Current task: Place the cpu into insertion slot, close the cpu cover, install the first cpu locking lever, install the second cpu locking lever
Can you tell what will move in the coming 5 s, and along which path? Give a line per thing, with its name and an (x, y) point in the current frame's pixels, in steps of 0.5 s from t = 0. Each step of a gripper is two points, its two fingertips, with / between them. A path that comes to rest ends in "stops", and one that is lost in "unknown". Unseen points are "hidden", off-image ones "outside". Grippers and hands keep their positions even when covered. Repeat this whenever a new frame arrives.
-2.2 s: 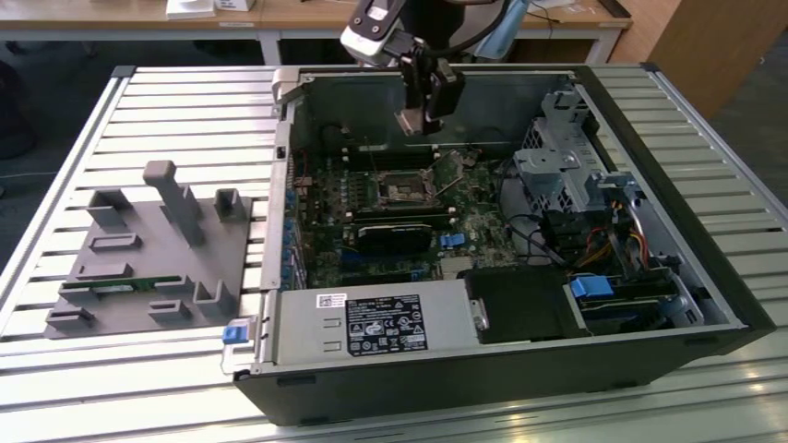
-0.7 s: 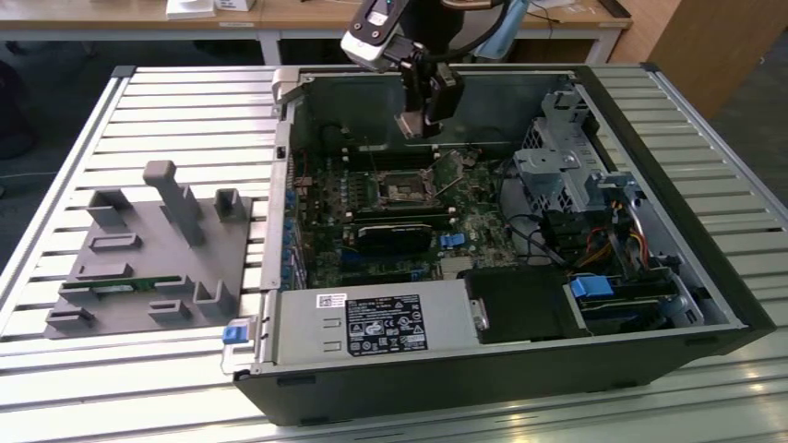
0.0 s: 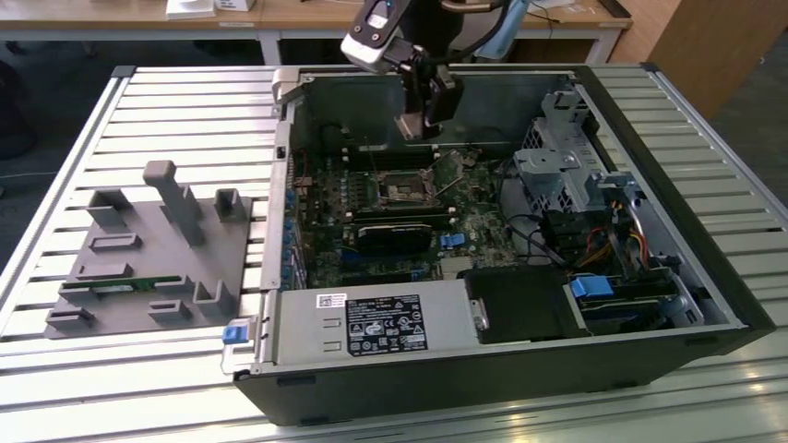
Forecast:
square silver CPU chip: (415, 126) (415, 127) (415, 129) (415, 131) (415, 133) (415, 134) (415, 136) (415, 137) (415, 139) stops
gripper: (427, 147)/(414, 125) (427, 149)/(414, 126) (427, 151)/(414, 129) (426, 153)/(413, 131) (426, 154)/(413, 132) (426, 155)/(413, 133) (426, 157)/(413, 135) (426, 158)/(413, 136) (426, 160)/(413, 138) (425, 163)/(413, 141) (424, 167)/(414, 144)

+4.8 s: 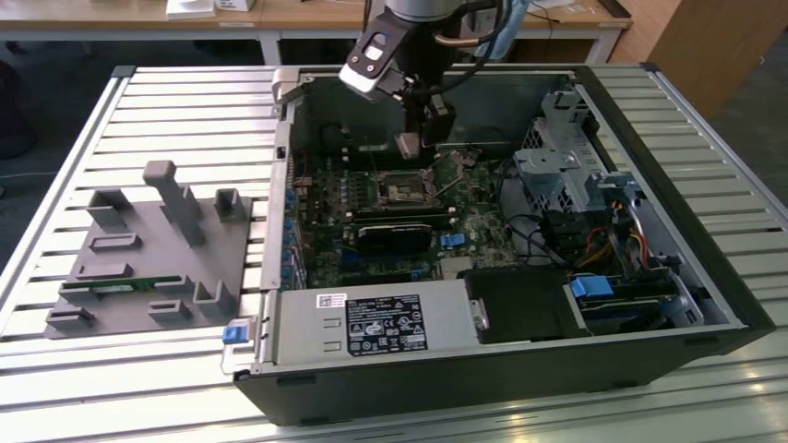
square silver CPU chip: (414, 144) (414, 146) (414, 148) (415, 150) (415, 152) (415, 153) (415, 155) (415, 157) (415, 160) stops
gripper: (425, 165)/(414, 143) (423, 169)/(416, 146) (423, 170)/(416, 147) (423, 171)/(416, 148) (421, 174)/(417, 151) (421, 176)/(417, 152) (421, 178)/(416, 154) (420, 180)/(417, 156) (419, 182)/(417, 159) stops

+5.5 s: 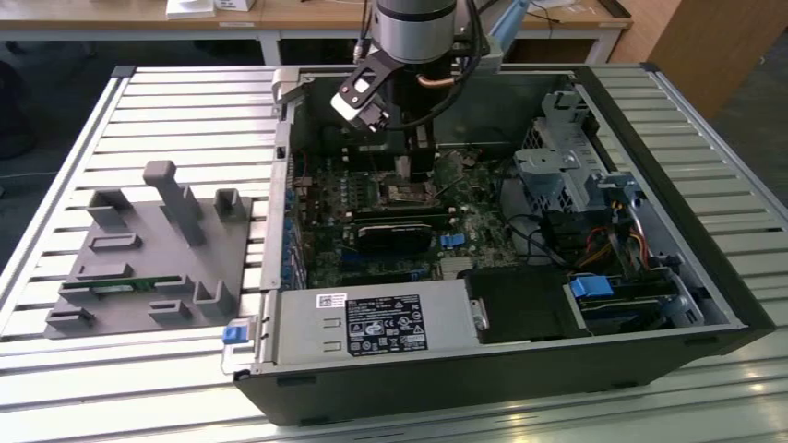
square silver CPU chip: (412, 166) (412, 167) (411, 168) (410, 169) (407, 170) (406, 173) (406, 175) (405, 178) stops
gripper: (417, 189)/(413, 167) (417, 189)/(412, 167) (415, 189)/(410, 167) (413, 189)/(408, 167) (411, 190)/(406, 169) (410, 194)/(406, 172) (410, 196)/(405, 174) (408, 198)/(404, 177) stops

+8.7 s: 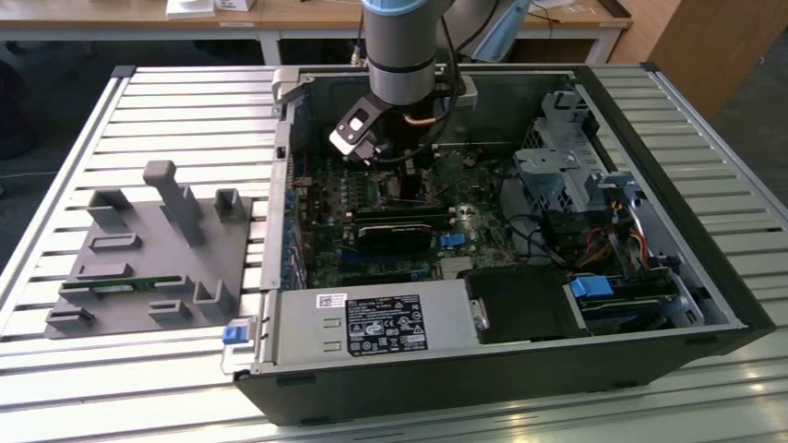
gripper: (407, 208)/(402, 183) (407, 208)/(402, 183) (407, 205)/(403, 184) (406, 198)/(404, 186) (405, 193)/(404, 189) (404, 190)/(404, 190) stops

